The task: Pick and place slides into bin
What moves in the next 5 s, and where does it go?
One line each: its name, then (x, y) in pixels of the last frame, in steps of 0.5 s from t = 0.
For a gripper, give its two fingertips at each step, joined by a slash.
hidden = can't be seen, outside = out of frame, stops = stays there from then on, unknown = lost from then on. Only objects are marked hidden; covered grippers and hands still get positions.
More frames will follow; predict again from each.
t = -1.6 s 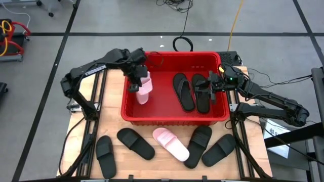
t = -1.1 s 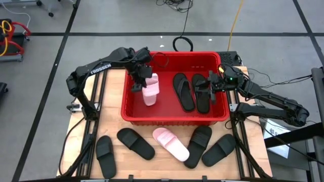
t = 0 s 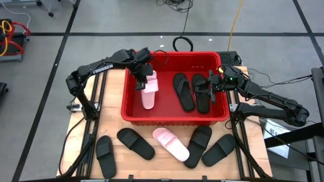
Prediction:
robot's left gripper: (147, 83)/(147, 83) (145, 82)/(145, 82) (145, 78)/(145, 80) (145, 77)/(146, 79) (142, 76)/(143, 80) (139, 84)/(140, 87) (139, 94)/(139, 98) (137, 98)/(137, 102) (136, 103)/(136, 107) (135, 108)/(135, 112) (134, 109)/(134, 113)
robot's right gripper: (195, 91)/(195, 86) (195, 91)/(195, 86) (195, 91)/(195, 86) (195, 90)/(195, 84) (196, 88)/(196, 86) (198, 103)/(198, 103) (199, 139)/(199, 139) (188, 149)/(188, 149) (185, 148)/(185, 148) (182, 146)/(181, 143) (176, 150)/(175, 146)

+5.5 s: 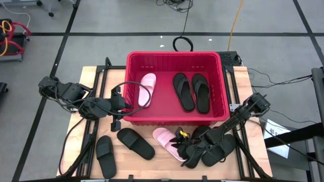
pink slide: (171, 144) (171, 144) (170, 144) (169, 143) (168, 142) (170, 144) (174, 150) (179, 155) (183, 151) (182, 127) (176, 93)
robot's left gripper: (134, 109)/(134, 113) (134, 109)/(134, 113) (134, 109)/(134, 113) (134, 110)/(134, 114) (134, 110)/(134, 114) (132, 117)/(133, 120) (132, 119)/(132, 123) (132, 119)/(132, 123) (132, 119)/(132, 123) (132, 119)/(132, 122) (133, 117)/(132, 121)
robot's right gripper: (171, 144)/(170, 141) (170, 142)/(169, 138) (170, 141)/(168, 138) (169, 135)/(168, 133) (167, 134)/(167, 134) (171, 139)/(171, 139) (174, 142)/(174, 142) (178, 149)/(178, 149) (187, 148)/(187, 148) (191, 123)/(191, 123) (187, 75)/(187, 75)

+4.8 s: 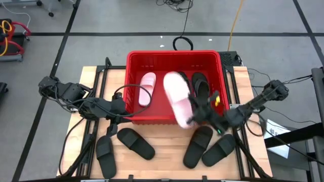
pink slide: (179, 100) (172, 83) (167, 75) (165, 82) (165, 86) (165, 88) (164, 91) stops
robot's left gripper: (132, 117)/(132, 121) (134, 112)/(134, 116) (136, 103)/(137, 107) (137, 98)/(137, 102) (137, 98)/(137, 102) (137, 98)/(137, 102) (137, 98)/(137, 102) (137, 98)/(137, 102) (137, 98)/(137, 102) (136, 99)/(137, 103) (125, 106)/(126, 110)
robot's right gripper: (189, 93)/(189, 93) (180, 65)/(180, 65) (174, 68)/(174, 68) (171, 77)/(171, 77) (170, 80)/(170, 80) (170, 81)/(170, 81) (170, 83)/(170, 83) (168, 85)/(169, 84) (167, 87)/(170, 83) (167, 84)/(171, 78) (169, 86)/(172, 79)

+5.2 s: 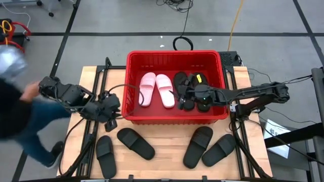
black slide: (106, 157) (106, 157) (106, 157) (106, 157) (106, 157) (106, 157) (106, 157) (106, 157) (106, 157) (108, 150) (109, 144)
robot's left gripper: (120, 112)/(121, 115) (112, 131)/(112, 134) (109, 155)/(109, 159) (105, 161)/(106, 164) (106, 156)/(106, 160) (106, 143)/(107, 146) (106, 150)/(106, 154) (104, 152)/(105, 155) (105, 151)/(106, 155) (104, 144)/(105, 147) (106, 137)/(107, 140)
robot's right gripper: (170, 89)/(173, 82) (170, 98)/(172, 90) (170, 108)/(172, 100) stops

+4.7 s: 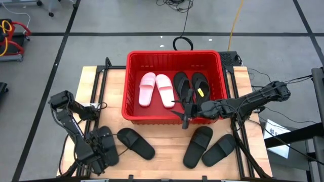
black slide: (108, 146) (109, 142) (110, 140) (109, 139) (109, 137) (109, 139) (108, 143) (110, 152) (120, 142) (135, 112) (149, 88)
robot's left gripper: (105, 140)/(106, 143) (106, 135)/(107, 138) (106, 133)/(107, 135) (104, 129)/(106, 131) (99, 127)/(101, 129) (100, 129)/(100, 129) (101, 133)/(101, 133) (108, 140)/(108, 140) (122, 128)/(122, 128) (133, 90)/(133, 90) (147, 78)/(147, 78)
robot's right gripper: (170, 109)/(172, 101) (170, 108)/(172, 100) (170, 108)/(172, 100) (170, 108)/(172, 100) (170, 107)/(172, 99) (170, 106)/(172, 98) (171, 106)/(173, 98) (174, 103)/(176, 95) (177, 100)/(179, 92) (182, 98)/(184, 89) (188, 96)/(190, 87)

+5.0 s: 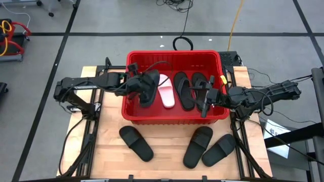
robot's left gripper: (147, 78)/(147, 78) (149, 81)/(149, 81) (145, 81)/(145, 81) (145, 80)/(146, 80) (145, 80)/(146, 81) (145, 79)/(146, 82) (145, 80)/(147, 84) (144, 80)/(146, 84) (144, 78)/(146, 82) (145, 73)/(147, 78) (146, 74)/(148, 80)
robot's right gripper: (188, 96)/(190, 87) (189, 96)/(191, 88) (189, 96)/(191, 88) (189, 96)/(191, 88) (189, 96)/(191, 88) (189, 96)/(191, 88) (189, 96)/(191, 88) (189, 96)/(191, 88) (190, 96)/(192, 88) (206, 122)/(204, 114) (224, 140)/(222, 135)

